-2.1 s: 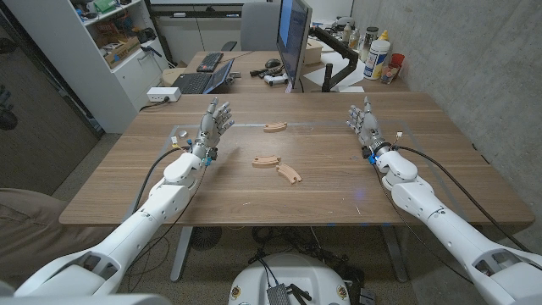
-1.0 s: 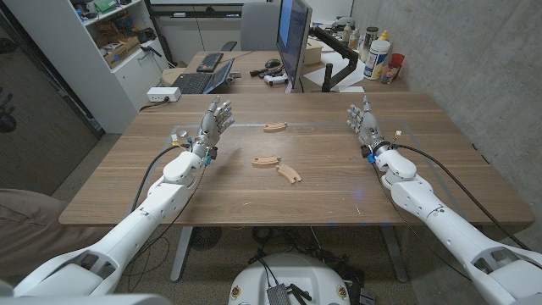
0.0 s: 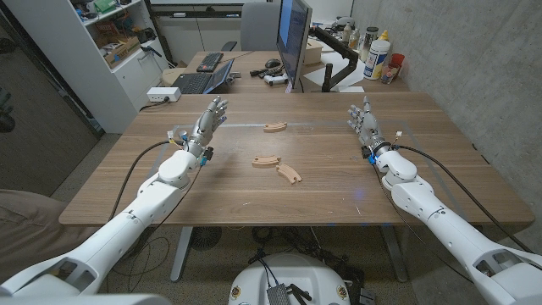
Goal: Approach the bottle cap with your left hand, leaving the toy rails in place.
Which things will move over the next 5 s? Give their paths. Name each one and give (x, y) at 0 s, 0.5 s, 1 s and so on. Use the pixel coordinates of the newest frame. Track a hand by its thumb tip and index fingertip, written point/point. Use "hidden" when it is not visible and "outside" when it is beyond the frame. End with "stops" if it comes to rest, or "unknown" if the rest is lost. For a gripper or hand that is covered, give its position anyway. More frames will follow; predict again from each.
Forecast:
left robot hand: (219, 96)/(227, 102) (219, 96)/(224, 101) (217, 96)/(221, 99) (216, 96)/(218, 99) (215, 97)/(213, 99) (215, 98)/(210, 98) (214, 100)/(208, 98) (214, 104)/(205, 100) (213, 106)/(202, 101) (212, 109)/(199, 102) (211, 111)/(195, 103)

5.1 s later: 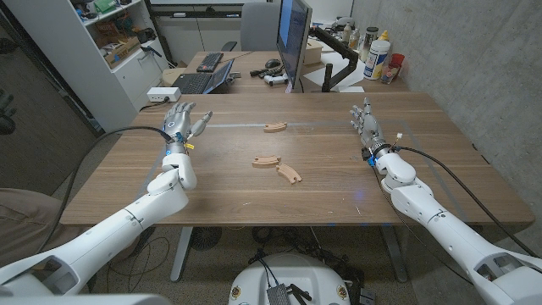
left robot hand: (211, 112)/(195, 103) (210, 114)/(192, 104) (207, 116)/(189, 105) (204, 117)/(185, 107) (201, 118)/(181, 109) (198, 119)/(179, 112) (196, 120)/(177, 114) (194, 119)/(175, 115) (195, 118)/(174, 114) (197, 117)/(177, 113) (198, 116)/(179, 112)

